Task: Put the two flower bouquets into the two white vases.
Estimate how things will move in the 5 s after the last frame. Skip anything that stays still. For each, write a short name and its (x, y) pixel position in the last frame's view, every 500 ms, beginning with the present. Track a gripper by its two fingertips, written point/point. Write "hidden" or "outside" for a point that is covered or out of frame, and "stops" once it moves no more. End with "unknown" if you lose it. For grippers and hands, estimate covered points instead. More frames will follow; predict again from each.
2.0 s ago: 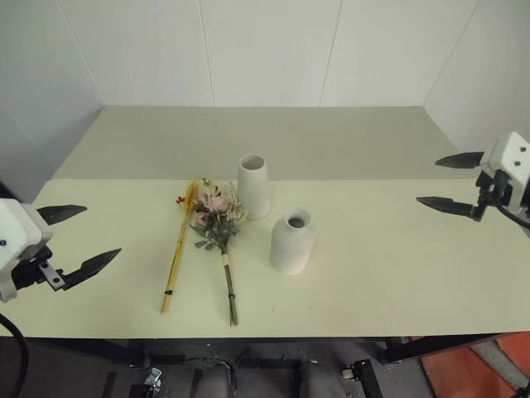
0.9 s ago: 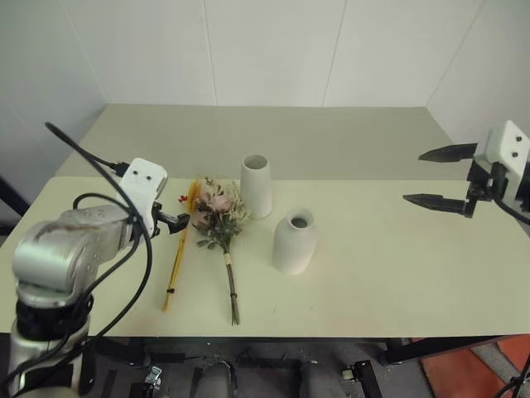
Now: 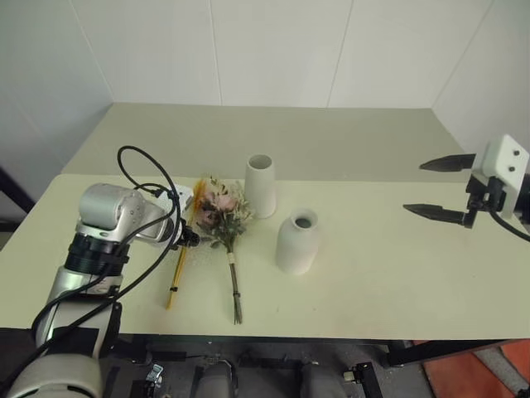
yellow wheat bouquet: (183, 240) (179, 235) (188, 160) (197, 86) (216, 46) (235, 66) (258, 116) (250, 131) (266, 147) stops
left gripper: (172, 235)/(200, 240) (175, 235)/(182, 237) (189, 165)/(196, 165) (203, 95)/(209, 94) (223, 56)/(228, 55) (246, 85)/(253, 86) (255, 115)/(289, 134) (221, 88)/(245, 119) (176, 160)/(212, 176) (216, 220)/(240, 235) (223, 237)/(242, 249)
right gripper: (419, 167)/(402, 206) (422, 167)/(405, 206) (430, 168)/(411, 207) (439, 169)/(416, 208) (445, 168)/(419, 206) (444, 173)/(418, 211) (446, 172)/(419, 210) (446, 170)/(420, 207) (434, 171)/(411, 206) (426, 165)/(404, 201) (428, 167)/(408, 204)

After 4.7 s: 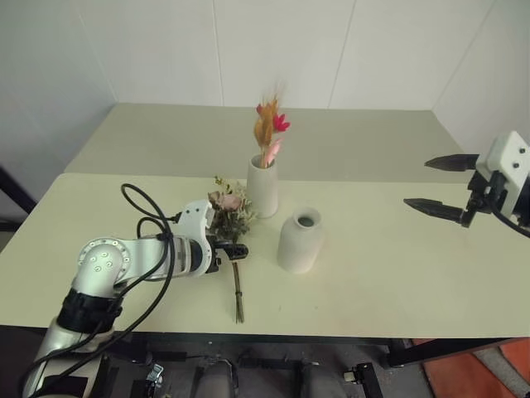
yellow wheat bouquet: (266, 147) (266, 147) (266, 147) (268, 147) (280, 147) (291, 148) (287, 146) (284, 145) (279, 144) stops
pink rose bouquet: (224, 237) (220, 234) (216, 231) (192, 193) (226, 90) (271, 21) (300, 11) (322, 35) (330, 66) (332, 78) (337, 95)
left gripper: (226, 236)/(248, 251) (222, 237)/(238, 247) (217, 238)/(227, 244) (197, 203)/(203, 206) (241, 99)/(247, 102) (294, 33)/(300, 36) (322, 19)/(328, 22) (339, 64)/(345, 67) (339, 114)/(344, 117) (334, 130)/(338, 134) (331, 150)/(336, 153)
right gripper: (424, 164)/(403, 200) (431, 170)/(412, 207) (439, 175)/(420, 214) (445, 181)/(427, 220) (452, 189)/(437, 230) (457, 200)/(443, 240) stops

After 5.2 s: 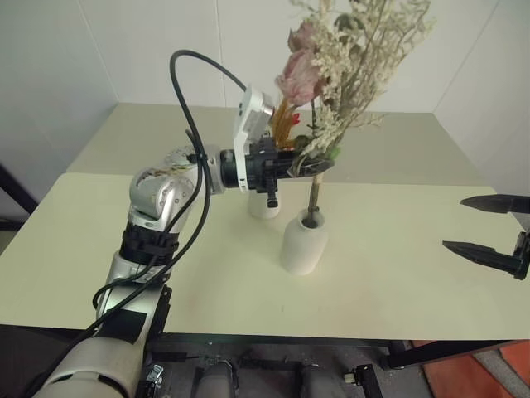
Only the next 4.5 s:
yellow wheat bouquet: (277, 146) (279, 146) (280, 146) (278, 144) (271, 141) (265, 139) (259, 140) (264, 138) (266, 143) (265, 147)
pink rose bouquet: (340, 103) (345, 93) (347, 72) (348, 55) (341, 71) (341, 99) (342, 115) (353, 153) (357, 168) (357, 166)
left gripper: (330, 160)/(335, 163) (337, 151)/(341, 155) (345, 135)/(349, 138) (351, 115)/(356, 119) (341, 125)/(345, 128) (333, 153)/(338, 157) (331, 166)/(337, 175) (303, 156)/(314, 184) (252, 123)/(263, 169) (212, 95)/(224, 148)

